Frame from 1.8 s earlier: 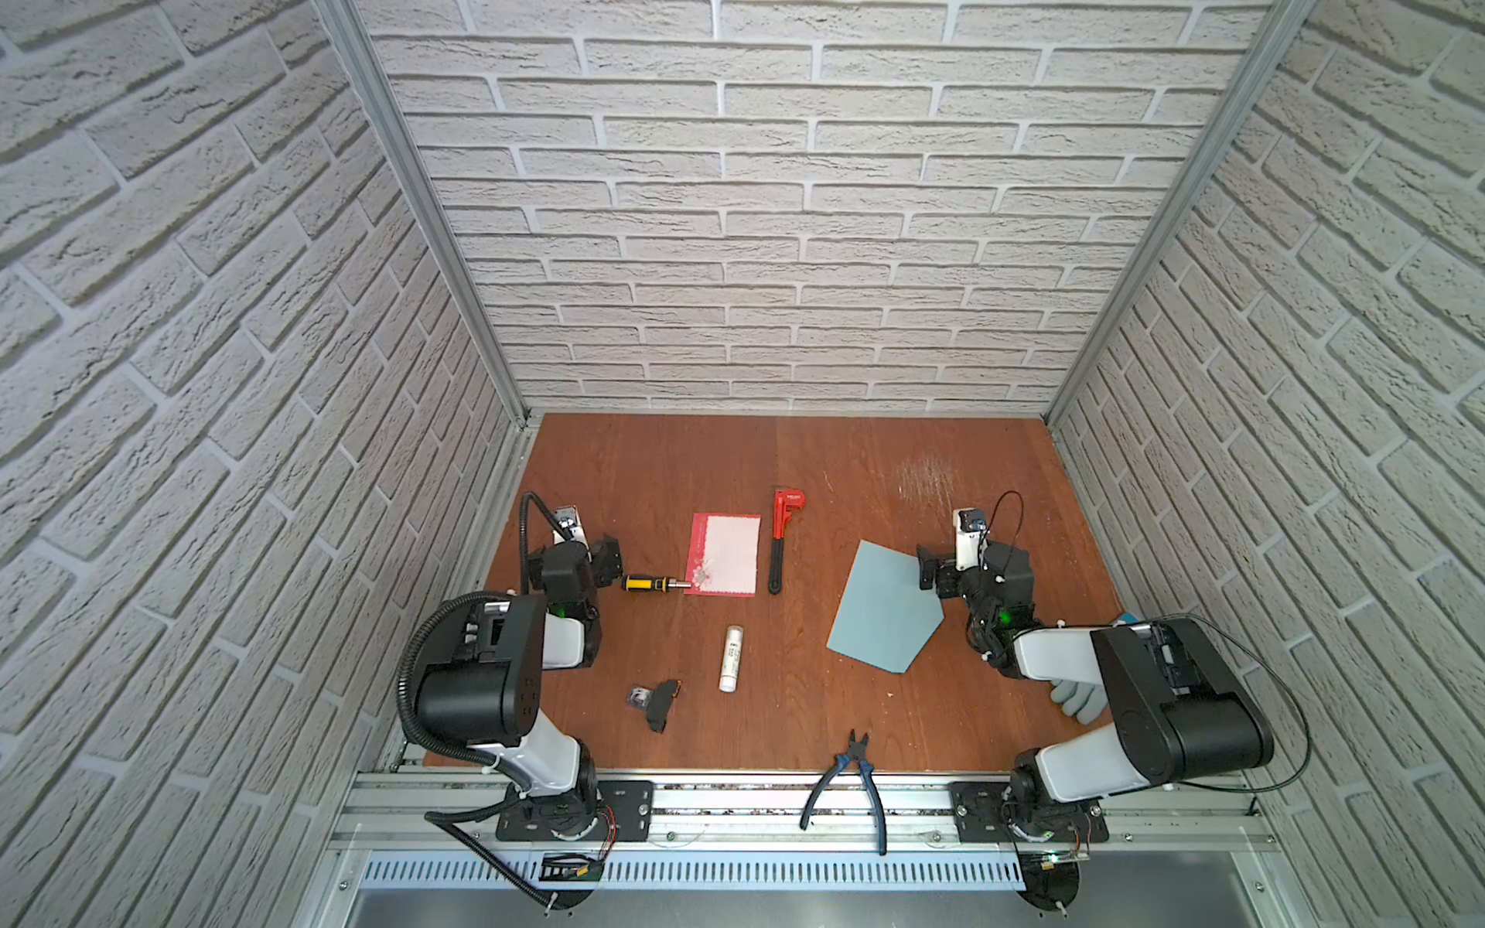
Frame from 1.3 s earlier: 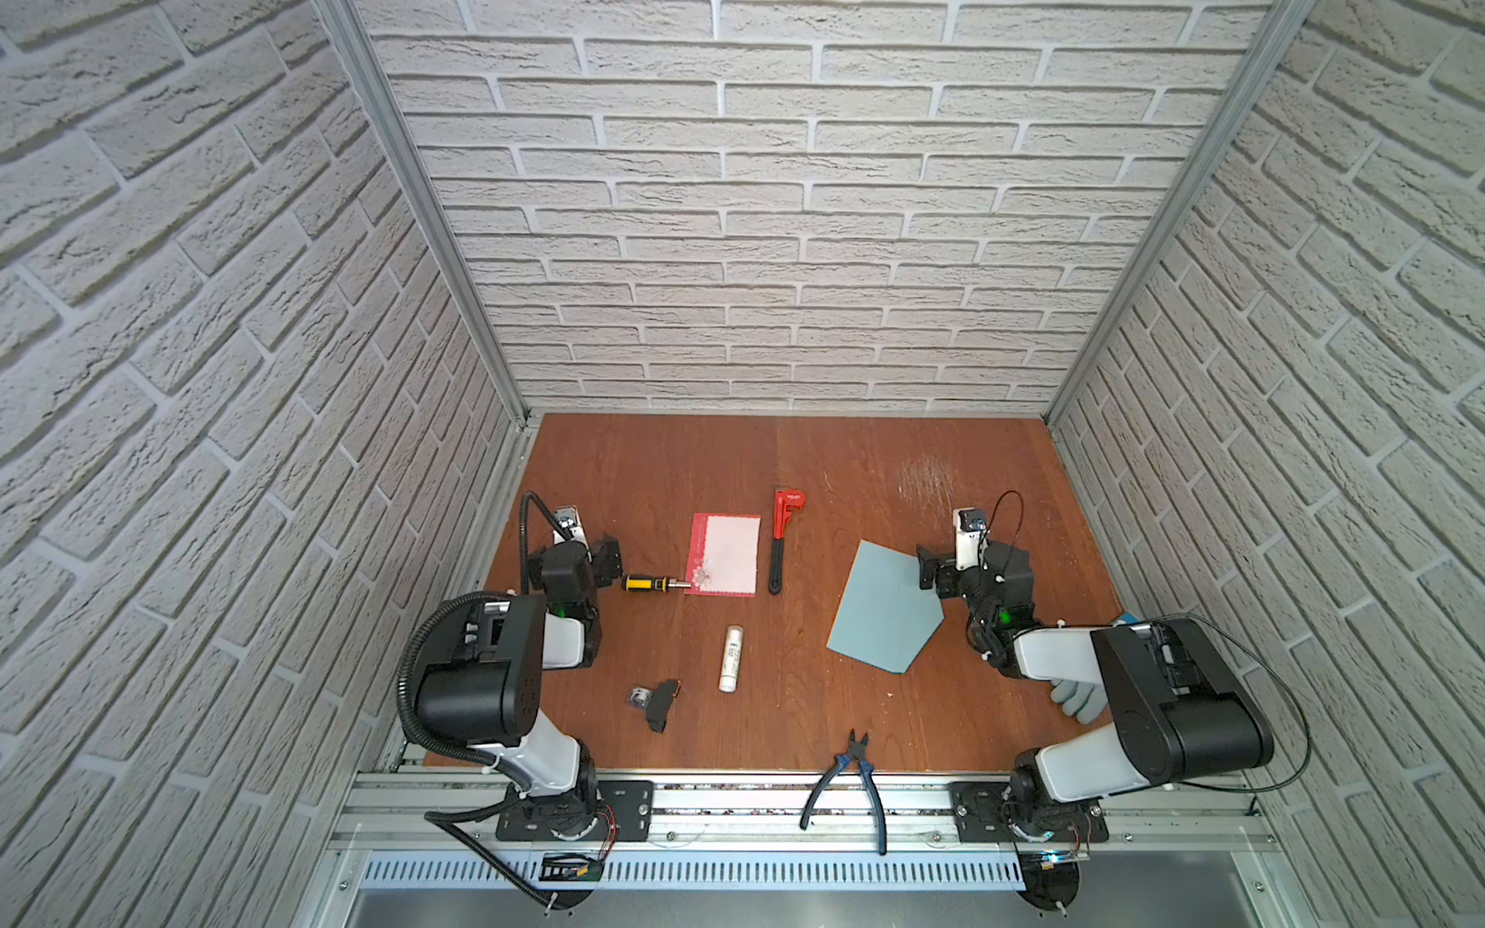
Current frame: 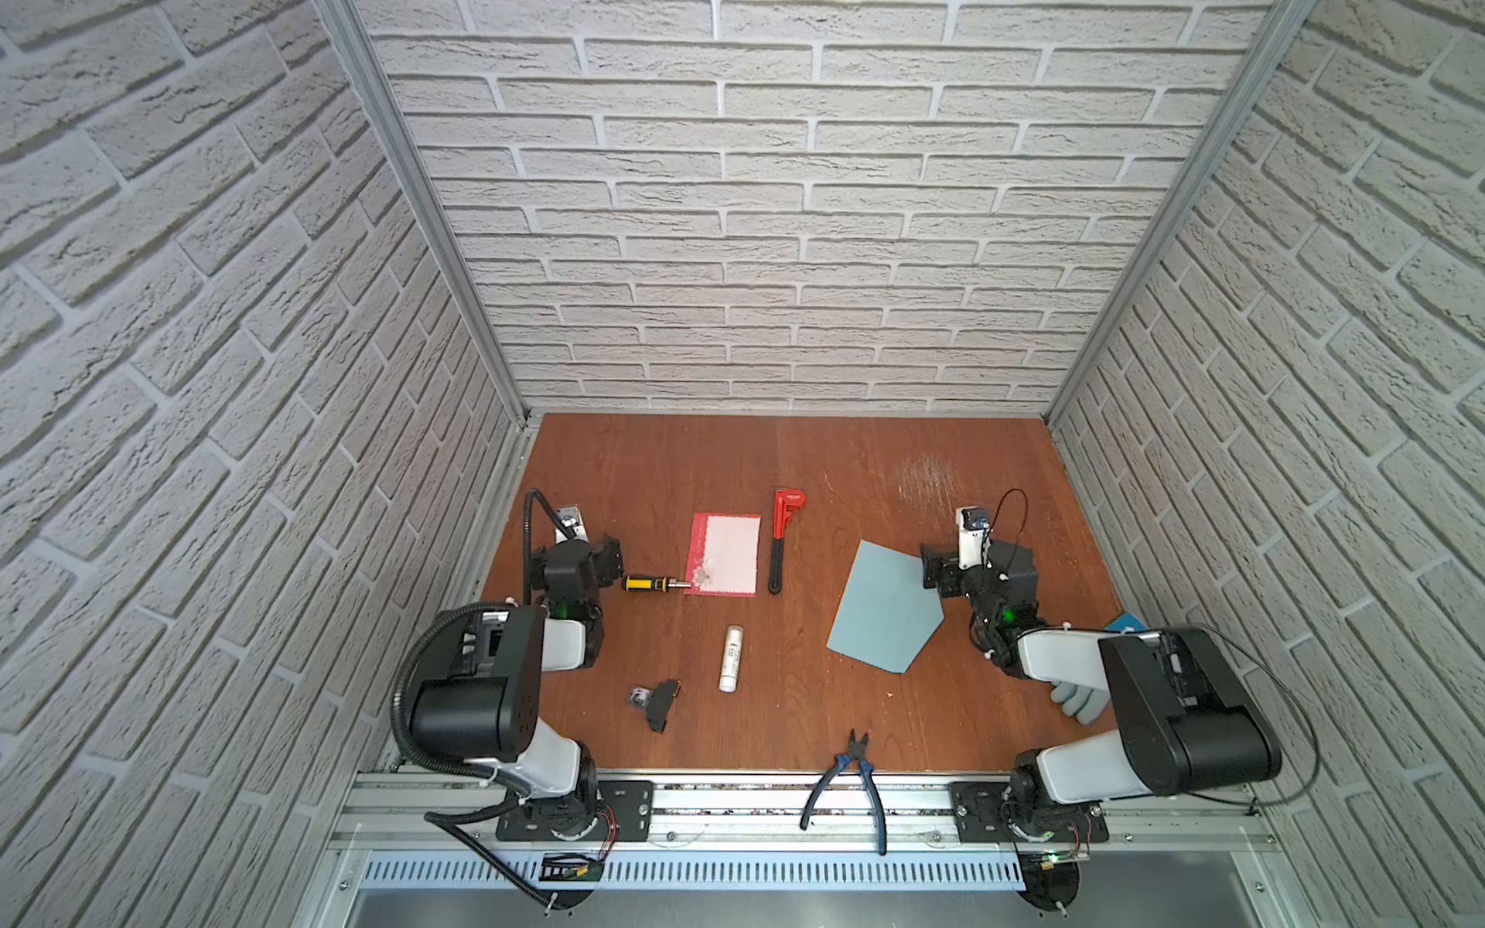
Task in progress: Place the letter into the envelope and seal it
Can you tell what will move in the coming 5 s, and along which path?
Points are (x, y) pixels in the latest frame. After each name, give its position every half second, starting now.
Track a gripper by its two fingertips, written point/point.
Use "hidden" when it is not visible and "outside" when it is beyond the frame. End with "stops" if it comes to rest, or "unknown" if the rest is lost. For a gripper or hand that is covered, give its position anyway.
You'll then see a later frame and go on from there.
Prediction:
left gripper: (617, 543)/(620, 573) (617, 463)/(623, 495) (645, 463)/(654, 488) (668, 485)/(679, 508) (686, 499)/(698, 521) (704, 511)/(713, 525) stops
right gripper: (921, 552)/(924, 582) (850, 509)/(847, 539) (773, 525)/(768, 550) (753, 513)/(748, 535) (749, 489)/(744, 510) (745, 488)/(742, 509) (744, 492)/(742, 513) (741, 496)/(739, 515) (737, 502)/(736, 516) (737, 510)/(737, 519) (744, 515)/(744, 522)

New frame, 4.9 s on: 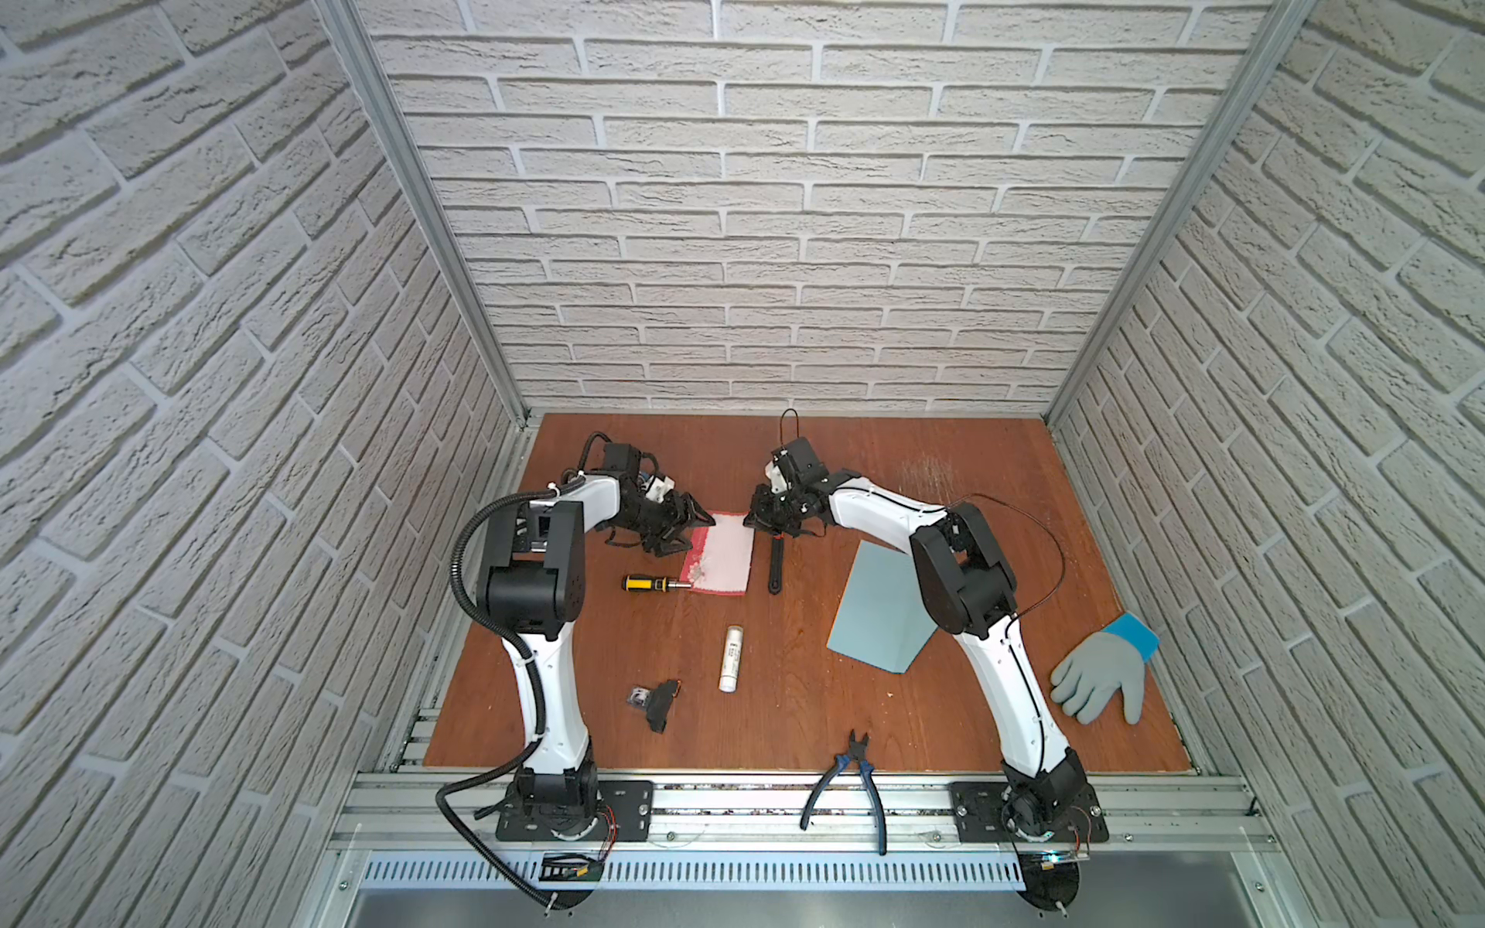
red-bordered white letter: (719, 552) (735, 528) (775, 492) (817, 517) (834, 576) (825, 627) (826, 645) (826, 651) (809, 618) (783, 569) (772, 548)
left gripper: (710, 517)/(715, 524) (704, 489)/(707, 498) (707, 467)/(709, 477) (735, 514)/(736, 524) (756, 573)/(754, 582) (779, 618)/(777, 627) (788, 626)/(786, 635) (791, 630)/(791, 638) (776, 612)/(776, 617) (752, 578)/(752, 583) (747, 561)/(747, 567)
right gripper: (745, 517)/(745, 524) (749, 486)/(749, 493) (779, 449)/(779, 456) (814, 473)/(814, 479) (821, 532)/(821, 539) (809, 583)/(809, 589) (809, 603)/(809, 610) (808, 610)/(808, 616) (817, 603)/(821, 611) (828, 603)/(833, 612) (819, 572)/(822, 581)

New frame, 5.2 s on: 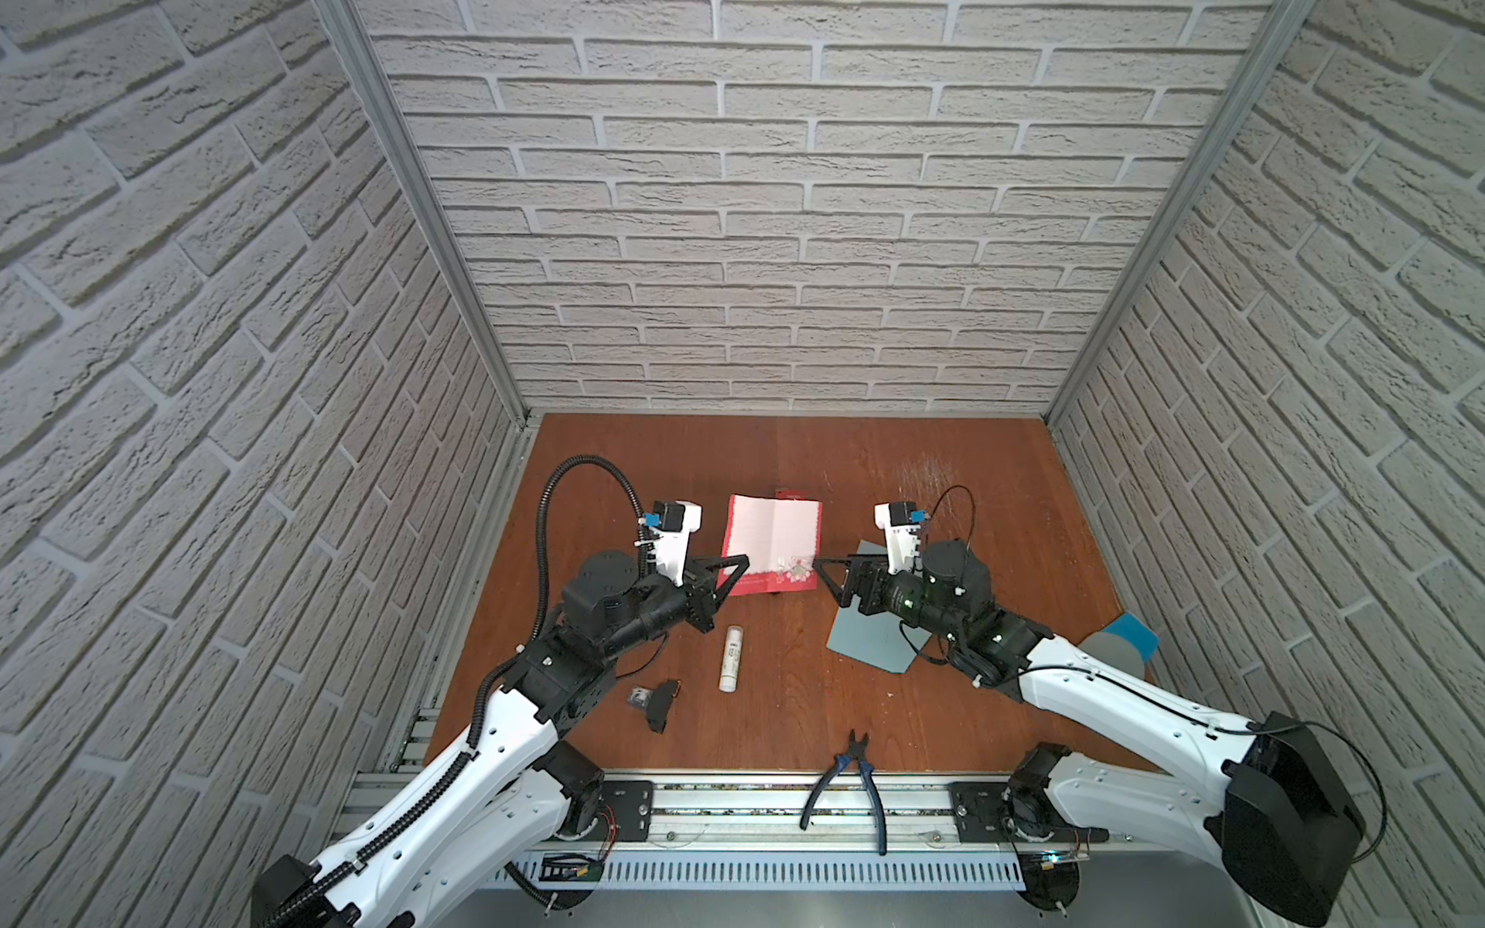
red-bordered white letter: (770, 543) (766, 543) (766, 547) (784, 552) (801, 553) (804, 557) (801, 559) (796, 560) (787, 568) (788, 574) (803, 572)
left gripper: (747, 557)/(747, 564) (740, 557)/(740, 564) (737, 559)/(737, 566) (715, 557)/(728, 566) (696, 552)/(719, 563) (723, 550)/(734, 560) (741, 560)/(745, 568) (735, 560)/(738, 567) (725, 555)/(729, 568) (738, 559)/(742, 581) (763, 560)/(766, 588)

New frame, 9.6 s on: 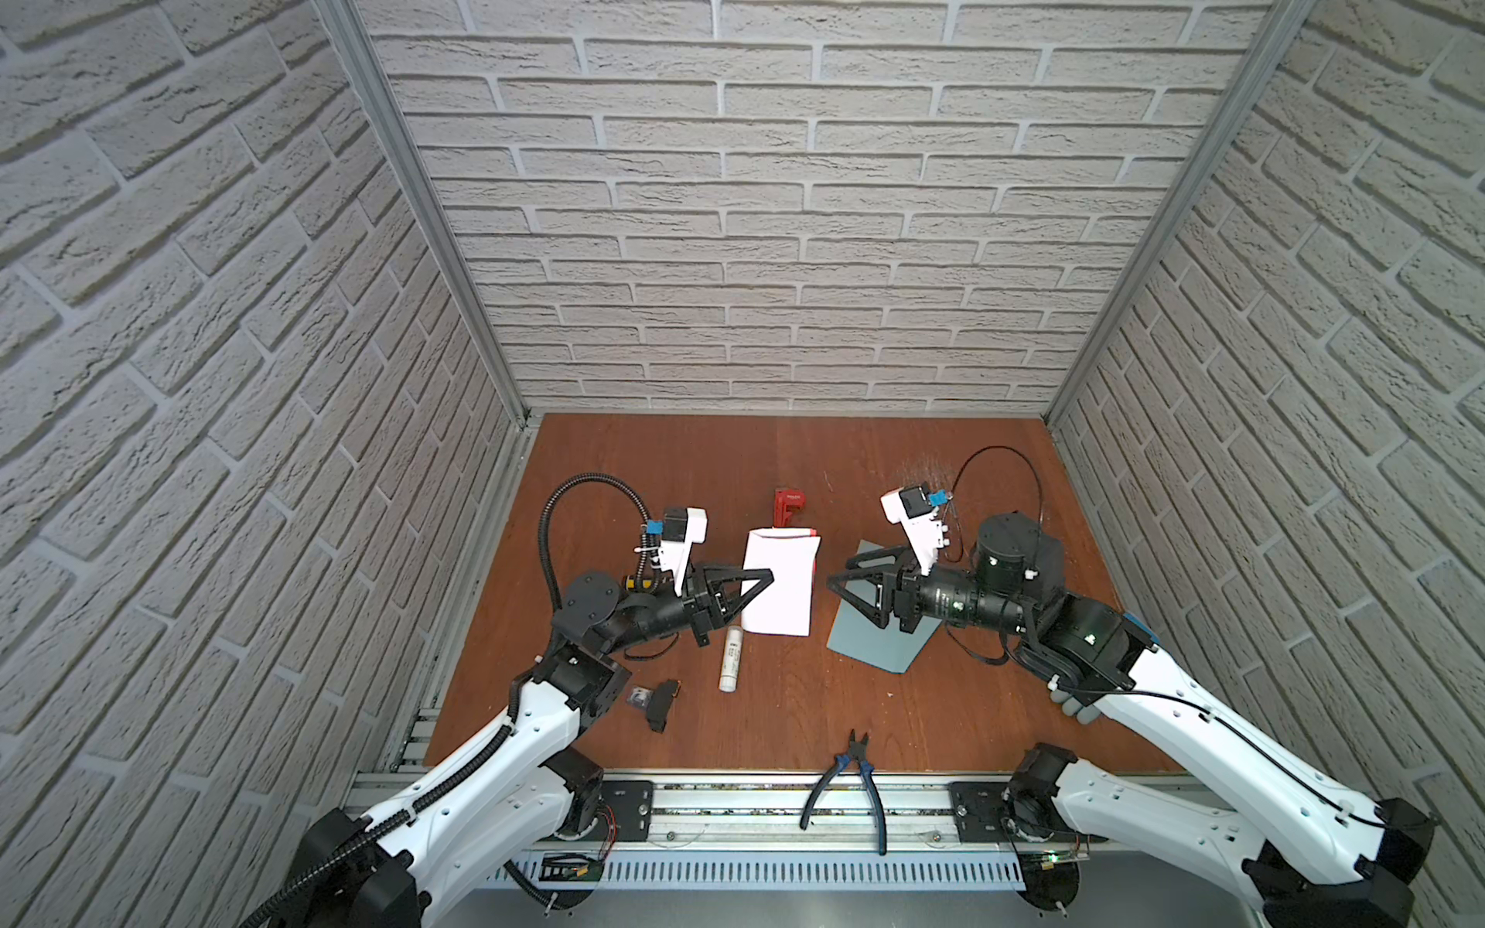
red-bordered white letter: (780, 582) (782, 578) (784, 573) (780, 569) (794, 574) (795, 581) (791, 585) (791, 592) (789, 638) (787, 666) (785, 675)
left gripper: (770, 571)/(773, 578) (775, 568)/(777, 575) (775, 561)/(777, 568) (777, 561)/(779, 568) (760, 542)/(767, 563) (767, 547)/(774, 558) (770, 550)/(775, 557) (773, 554)/(775, 561) (789, 608)/(789, 615) (794, 646)/(794, 651) (796, 660)/(796, 664)
right gripper: (845, 561)/(828, 580) (801, 566)/(789, 580) (791, 568)/(789, 575) (795, 565)/(793, 571) (808, 572)/(808, 579) (809, 579)/(809, 586) (807, 580)/(807, 587) (826, 578)/(810, 601) (872, 582)/(856, 629) (838, 630)/(828, 662) (814, 652)/(808, 671)

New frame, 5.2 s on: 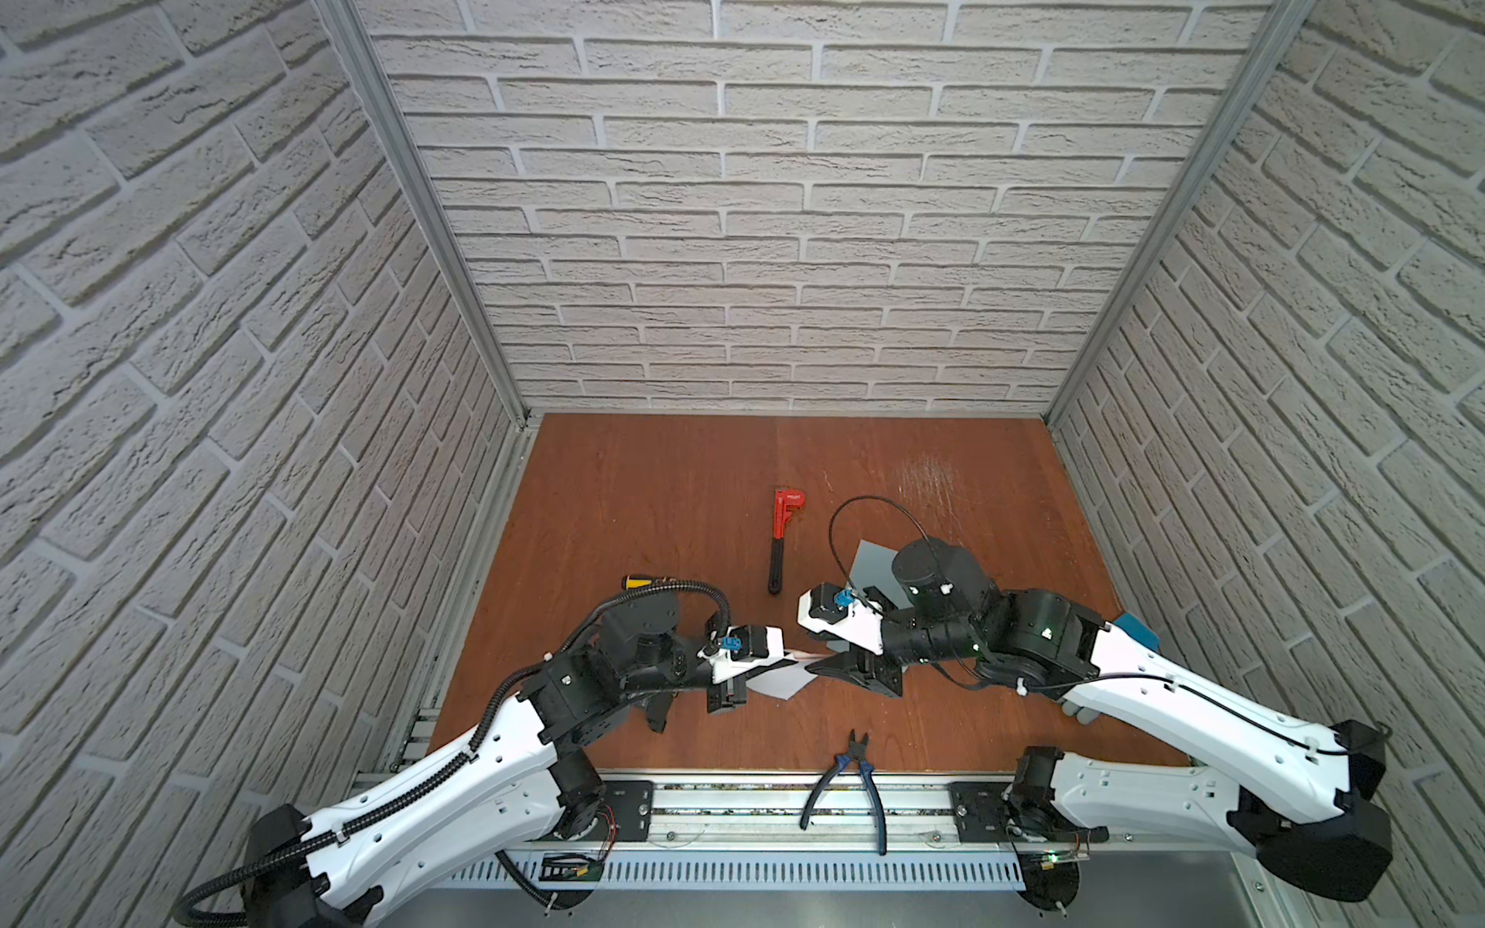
red-bordered white letter: (784, 673) (784, 672) (789, 675) (791, 673) (795, 674) (799, 676) (801, 678) (804, 681) (809, 673) (815, 663) (819, 659)
right gripper: (807, 654)/(803, 668) (807, 658)/(804, 667) (810, 657)/(808, 664) (814, 657)/(812, 664) (819, 658)/(816, 664) (823, 658)/(820, 664) (827, 657)/(824, 664) (830, 656)/(828, 663) (837, 653)/(837, 660) stops

